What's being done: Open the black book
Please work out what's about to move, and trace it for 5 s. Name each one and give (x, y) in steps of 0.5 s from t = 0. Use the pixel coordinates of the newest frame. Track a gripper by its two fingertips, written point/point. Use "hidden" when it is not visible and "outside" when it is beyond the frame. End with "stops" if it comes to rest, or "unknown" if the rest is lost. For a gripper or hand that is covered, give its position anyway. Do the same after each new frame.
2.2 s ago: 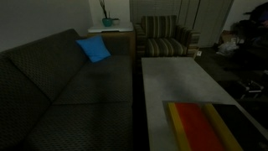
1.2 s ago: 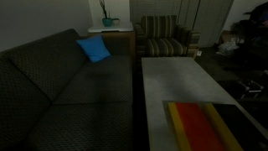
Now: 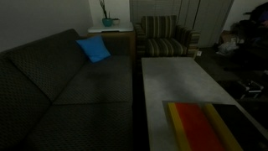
black robot gripper: outside outside outside outside (256, 76)/(266, 80) (244, 79)/(261, 84) (243, 79)/(260, 84) (240, 79)/(257, 86) (232, 85)/(249, 92) (225, 92)/(243, 98) (228, 97)/(247, 101)

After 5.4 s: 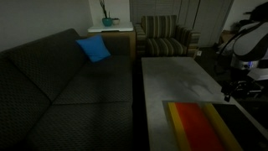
black book with yellow spine: (237, 130) (237, 130) (237, 130) (237, 130) (237, 129) (236, 129) (236, 128) (234, 126) (232, 124) (227, 126) (223, 129)
black robot gripper: (227, 100)/(247, 102) (238, 108)/(260, 108) (244, 111)/(264, 112) (243, 113)/(263, 115) (243, 110)/(259, 113) (243, 108)/(254, 112) (241, 106)/(248, 110) (237, 105)/(242, 109) (232, 105)/(237, 107) (230, 106)/(234, 108) (229, 107)/(232, 109)

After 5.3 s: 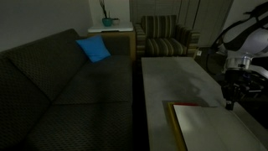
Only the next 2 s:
black robot gripper: (228, 108)/(231, 109) (222, 94)/(225, 95) (220, 83)/(223, 85) (220, 81)/(223, 82) (221, 81)/(224, 83)

